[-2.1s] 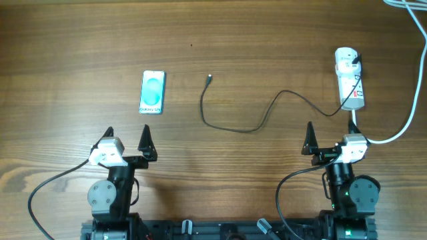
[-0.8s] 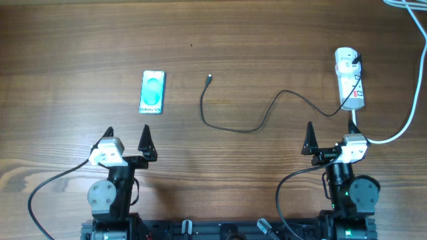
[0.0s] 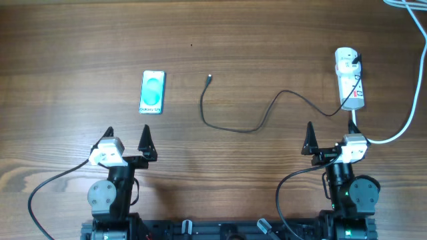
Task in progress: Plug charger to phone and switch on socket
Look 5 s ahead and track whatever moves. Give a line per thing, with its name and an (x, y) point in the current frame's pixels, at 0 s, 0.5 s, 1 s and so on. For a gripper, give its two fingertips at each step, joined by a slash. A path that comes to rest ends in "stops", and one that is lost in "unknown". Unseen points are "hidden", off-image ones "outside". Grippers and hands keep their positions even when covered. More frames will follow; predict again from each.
robot's left gripper: (112, 128)/(146, 126) (112, 128)/(146, 126) (113, 128)/(146, 126) (111, 113)/(146, 111) (104, 89)/(141, 84) (105, 78)/(142, 71) (120, 80)/(153, 72) (130, 79)/(161, 75) (134, 89)/(163, 89) (138, 87)/(165, 87) (141, 90)/(166, 91)
robot's right gripper: (310, 123)/(348, 120) (310, 123)/(348, 120) (310, 121)/(347, 119) (308, 118)/(346, 112) (314, 110)/(354, 104) (308, 107)/(345, 104) (298, 97)/(332, 97) (294, 99)/(326, 99) (294, 101)/(326, 102) stops

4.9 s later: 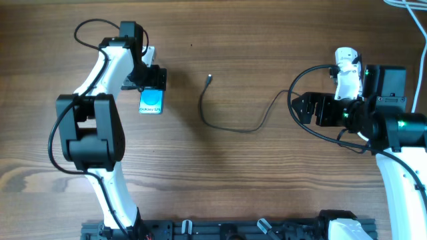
blue Galaxy phone: (152, 92) (152, 92) (153, 92) (153, 92) (153, 94) (152, 82) (155, 65) (170, 59) (185, 58) (199, 55) (202, 55)
robot's left gripper: (139, 87)/(165, 88) (142, 90)/(166, 90) (143, 93)/(167, 93) (144, 94)/(166, 92) (146, 95)/(165, 93) (144, 87)/(164, 85) (137, 64)/(158, 58) (161, 65)/(176, 52) (176, 66)/(187, 49) (196, 64)/(201, 42) (200, 64)/(203, 39)

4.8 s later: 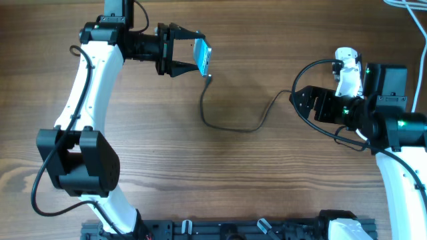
blue Galaxy phone: (202, 55) (203, 55) (202, 55) (201, 56) (198, 57) (194, 61) (208, 66) (209, 67) (209, 67) (208, 67) (223, 58)
robot's left gripper: (199, 64)/(203, 40) (200, 64)/(203, 39) (201, 64)/(203, 39) (201, 64)/(203, 39) (193, 66)/(197, 43) (191, 71)/(198, 49) (204, 76)/(213, 55) (205, 76)/(213, 55) (205, 76)/(213, 55) (203, 81)/(216, 49) (183, 70)/(200, 44)
robot's right gripper: (292, 97)/(321, 102) (292, 97)/(321, 102) (292, 97)/(321, 102) (292, 97)/(321, 102) (291, 96)/(320, 102) (278, 80)/(301, 84) (227, 75)/(248, 77) (207, 73)/(218, 74) (210, 70)/(211, 70) (209, 71)/(209, 71) (224, 62)/(225, 63)

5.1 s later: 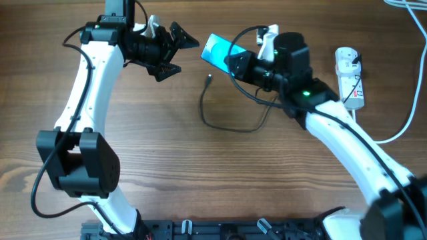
blue Galaxy phone: (227, 56) (264, 77) (248, 60) (237, 53) (233, 53) (230, 53) (208, 56) (174, 63) (161, 62) (147, 59) (137, 61)
robot's left gripper: (182, 68)/(199, 44) (182, 69)/(200, 51) (212, 55)/(227, 40) (222, 49)/(232, 37) (227, 48)/(234, 39) (221, 43)/(223, 40) (220, 42)/(220, 41) (162, 53)/(162, 53) (162, 53)/(162, 53) (136, 43)/(136, 43) (132, 51)/(132, 51)
robot's right gripper: (228, 59)/(228, 60) (264, 82)/(264, 82) (244, 68)/(244, 69) (231, 55)/(230, 56) (230, 55)/(230, 55) (227, 56)/(226, 57) (226, 52)/(221, 64) (214, 87)/(225, 108) (214, 111)/(242, 116) (204, 62)/(236, 63) (203, 73)/(214, 75)

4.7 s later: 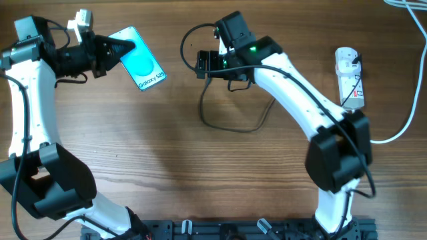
blue Galaxy phone: (138, 58) (137, 62) (136, 65) (135, 65) (135, 66) (135, 67) (135, 67) (135, 67) (135, 67) (136, 68) (137, 71)
black charger cable: (274, 105) (274, 105) (274, 106) (277, 109) (284, 114) (284, 118) (284, 118) (285, 119) (282, 119) (280, 117) (276, 115)
robot's left gripper: (133, 46)/(133, 46) (131, 52)/(131, 52) (130, 54)/(131, 54) (130, 54)/(130, 54) (130, 55)/(130, 55) (130, 56)/(130, 56) (130, 56)/(130, 56) (130, 56)/(130, 56) (130, 56)/(130, 56) stops
robot's right gripper: (197, 69)/(227, 71) (207, 75)/(213, 77) (205, 76)/(209, 77) (222, 83)/(222, 83) (230, 88)/(230, 88) (229, 99)/(236, 98) (226, 101)/(229, 101) (234, 97)/(234, 97) (223, 103)/(229, 102) (217, 102)/(218, 102) (202, 90)/(203, 90)

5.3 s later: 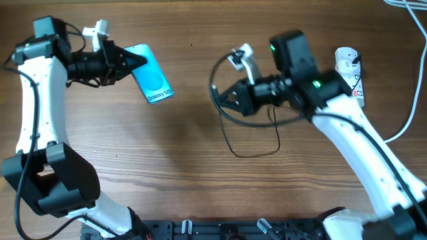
blue Galaxy phone: (149, 73) (181, 71) (191, 70) (196, 73) (200, 75) (198, 74) (197, 74) (197, 74) (197, 74) (199, 74) (203, 78)
black charger cable: (279, 121) (277, 131) stops
robot's left gripper: (146, 61)/(146, 61) (181, 57)/(181, 57) (192, 56)/(192, 56) (199, 59)/(199, 59) (198, 59)/(198, 59) (197, 59)/(197, 59) (197, 60)/(197, 60) (197, 60)/(197, 60) (197, 59)/(197, 59) (200, 60)/(200, 60) (200, 61)/(200, 61)
robot's right gripper: (216, 102)/(217, 101) (215, 125)/(215, 124) (207, 126)/(207, 126) (205, 127)/(205, 127) (205, 127)/(205, 126) (205, 125)/(205, 125) (205, 125)/(205, 124) (206, 124)/(206, 124) stops

